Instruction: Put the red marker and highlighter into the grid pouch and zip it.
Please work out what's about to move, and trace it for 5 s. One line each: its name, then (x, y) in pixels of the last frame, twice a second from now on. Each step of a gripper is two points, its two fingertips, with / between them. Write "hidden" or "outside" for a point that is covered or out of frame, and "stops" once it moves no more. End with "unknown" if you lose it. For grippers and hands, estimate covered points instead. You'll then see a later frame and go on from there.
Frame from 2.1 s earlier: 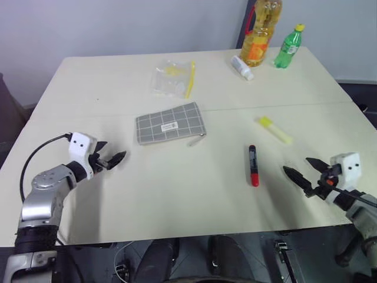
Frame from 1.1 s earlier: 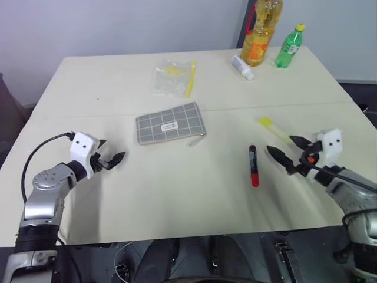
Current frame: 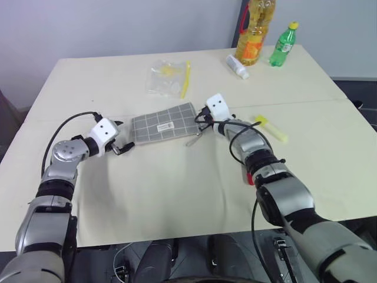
gray grid pouch: (166, 124) (161, 124) (156, 125) (161, 129) (175, 141) (174, 141) (173, 142) (169, 143) (164, 144) (174, 128) (191, 117)
left gripper: (124, 123)/(135, 143) (129, 127)/(136, 142) (134, 134)/(138, 140) (142, 140)/(146, 144) (152, 148)/(159, 158) (132, 143)/(143, 166) (131, 135)/(136, 160) (141, 139)/(138, 164) (146, 149)/(142, 158) (157, 137)/(157, 140) (174, 129)/(177, 130)
right gripper: (198, 119)/(203, 113) (194, 121)/(199, 115) (190, 124)/(195, 119) (202, 122)/(207, 116) (211, 121)/(215, 116) (212, 123)/(216, 117) (210, 129)/(214, 123) (199, 133)/(204, 127) (195, 134)/(200, 128) (210, 126)/(222, 118) (219, 120)/(239, 108)

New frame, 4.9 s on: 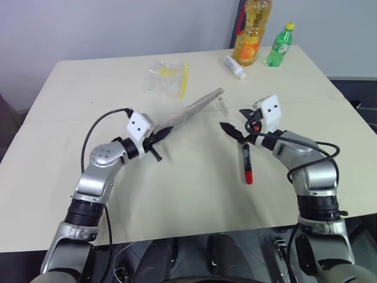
gray grid pouch: (188, 114) (195, 119) (199, 121) (201, 120) (204, 119) (206, 119) (207, 119) (208, 120) (209, 121) stops
red and black marker: (248, 164) (248, 164) (248, 164) (249, 165) (251, 165) (252, 166) (252, 154) (251, 143) (251, 134) stops
left gripper: (171, 126)/(173, 127) (178, 131)/(180, 133) (182, 134)/(184, 136) (183, 133)/(185, 135) (183, 132)/(186, 135) (184, 131)/(186, 134) (184, 133)/(186, 135) (183, 134)/(186, 136) (183, 134)/(186, 137) (183, 134)/(186, 137) (184, 137)/(187, 140)
right gripper: (220, 122)/(239, 110) (216, 121)/(229, 113) (213, 121)/(216, 119) (223, 135)/(232, 128) (233, 148)/(249, 138) (245, 168)/(265, 156) (246, 155)/(260, 147) (246, 143)/(255, 138) (247, 133)/(251, 130) stops

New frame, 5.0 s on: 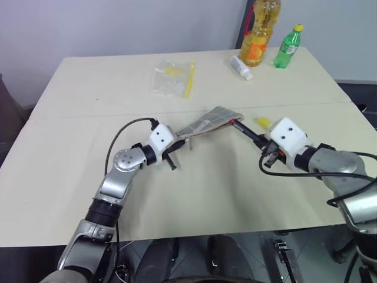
gray grid pouch: (208, 123) (214, 137) (219, 145) (218, 135) (204, 120) (202, 121) (206, 123) (211, 123) (220, 141) (221, 131) (221, 119)
red and black marker: (250, 133) (237, 143) (220, 149) (227, 134) (212, 119) hidden hidden hidden (229, 138) hidden hidden
yellow highlighter: (274, 130) (274, 130) (274, 130) (274, 130) (273, 130) (269, 128) (249, 127) (245, 131) (242, 143) hidden hidden
left gripper: (184, 137)/(187, 140) (187, 143)/(189, 148) (193, 145)/(194, 152) (190, 137)/(194, 140) (181, 129)/(184, 131) (180, 130)/(183, 133) (183, 133)/(186, 135) (186, 133)/(189, 135) (191, 144)/(194, 150) (195, 138)/(198, 143) (197, 129)/(200, 132)
right gripper: (247, 133)/(251, 130) (237, 144)/(239, 140) (213, 151)/(214, 147) (246, 139)/(260, 114) (273, 140)/(291, 130) (269, 137)/(279, 131) (254, 139)/(263, 129) (250, 143)/(259, 134) (248, 152)/(253, 140) (231, 146)/(237, 135) (215, 140)/(225, 130)

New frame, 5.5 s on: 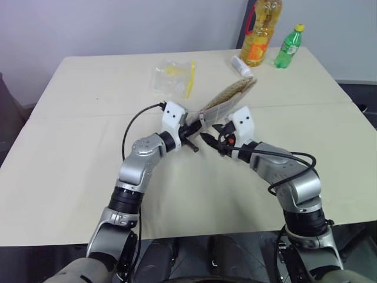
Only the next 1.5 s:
gray grid pouch: (221, 106) (217, 107) (209, 119) (200, 137)
left gripper: (199, 119)/(201, 121) (199, 119)/(202, 120) (186, 127)/(189, 129) (157, 139)/(170, 150)
right gripper: (200, 133)/(212, 126) (219, 121)/(221, 120) (283, 96)/(286, 93) (259, 129)/(282, 115)

